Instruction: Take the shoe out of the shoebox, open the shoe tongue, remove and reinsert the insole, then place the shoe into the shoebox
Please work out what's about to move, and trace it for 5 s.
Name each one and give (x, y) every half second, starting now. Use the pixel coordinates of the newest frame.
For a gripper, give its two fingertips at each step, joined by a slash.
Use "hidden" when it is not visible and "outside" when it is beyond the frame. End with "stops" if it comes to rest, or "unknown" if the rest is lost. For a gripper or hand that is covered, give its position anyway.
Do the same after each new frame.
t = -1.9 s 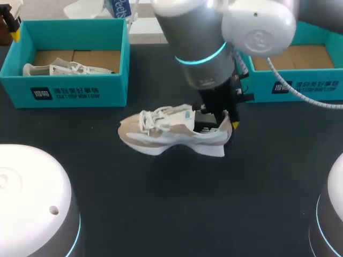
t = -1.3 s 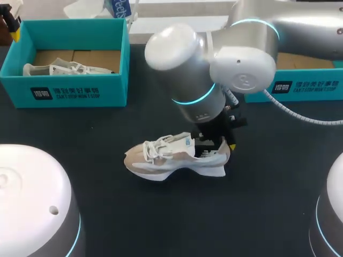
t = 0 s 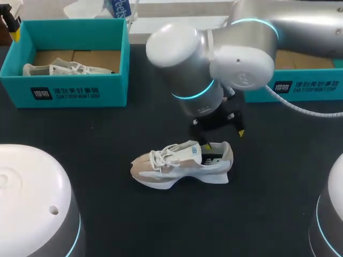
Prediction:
robot's right gripper: (212, 147)/(238, 137) (212, 124)/(239, 104) (221, 118)/(247, 99) (214, 124)/(235, 102) (230, 135)/(236, 106) (233, 136)/(231, 106) (248, 149)/(244, 121) (264, 158)/(260, 129) (265, 163)/(260, 135) (265, 162)/(260, 134) (264, 175)/(261, 149)

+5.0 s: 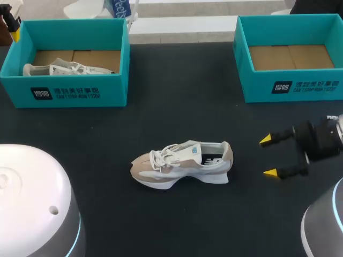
robot's left gripper: (16, 42)/outside (16, 42)/outside (16, 42)/outside (16, 42)/outside (16, 42)/outside (16, 42)/outside (16, 42)/outside (16, 42)/outside (16, 42)/outside (30, 37)/(2, 42) (51, 34)/(24, 49)
robot's right gripper: (264, 175)/(261, 149) (260, 175)/(261, 150) (260, 174)/(260, 149) (252, 175)/(253, 151) (237, 175)/(238, 151) (224, 176)/(224, 152) (216, 179)/(216, 156) (215, 179)/(214, 159) stops

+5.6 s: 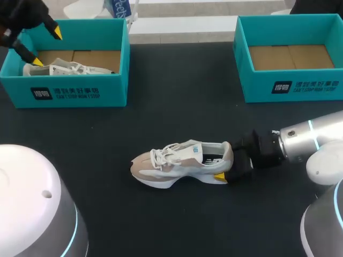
robot's left gripper: (58, 43)/(42, 66) (92, 57)/(92, 82) (104, 71)/(112, 94) (106, 71)/(117, 93) (119, 77)/(142, 89) (144, 99)/(175, 106) (162, 125)/(193, 129) (170, 133)/(200, 139) (173, 138)/(204, 144) (178, 148)/(208, 153) (176, 153)/(205, 158)

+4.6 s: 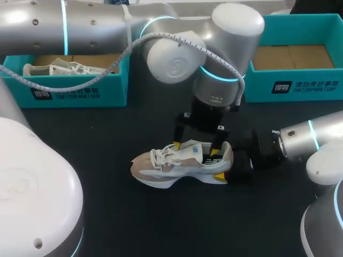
robot's left gripper: (179, 149)/(208, 154) (175, 154)/(203, 159) (167, 148)/(193, 153) (170, 152)/(175, 153) (162, 154)/(164, 155) (140, 162)/(153, 163) (127, 163)/(155, 163) (130, 148)/(161, 150) (147, 123)/(176, 135) (164, 107)/(185, 128) (183, 109)/(193, 132)

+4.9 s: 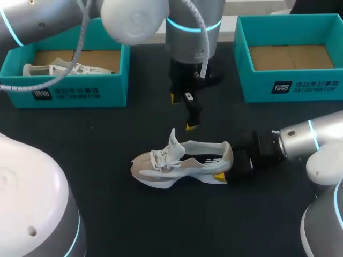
blue and black insole: (184, 164) (184, 164) (184, 164) (184, 164) (184, 164) (184, 164) (184, 165) (184, 164) (184, 161) (184, 157) (185, 154)
robot's left gripper: (176, 105)/(189, 129) (194, 139)/(195, 147) (198, 152)/(198, 153) (201, 154)/(201, 155) (204, 163)/(204, 163) (206, 169)/(206, 173) (203, 164)/(202, 176) (200, 168)/(199, 173) (197, 161)/(197, 162) (193, 156)/(193, 157) (187, 149)/(187, 149)

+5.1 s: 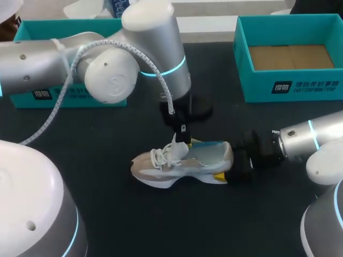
blue and black insole: (185, 153) (195, 149) (199, 150) (199, 151) (199, 151) (199, 151) (199, 151) (199, 149) (206, 148) (217, 134) (226, 120)
robot's left gripper: (188, 147)/(188, 148) (202, 142)/(202, 143) (210, 143)/(209, 151) (211, 142)/(210, 159) (208, 148)/(209, 162) (211, 144)/(215, 161) (212, 144)/(215, 157) (215, 150)/(216, 152) (217, 147)/(218, 148) (227, 135)/(227, 136) (241, 110)/(241, 111)

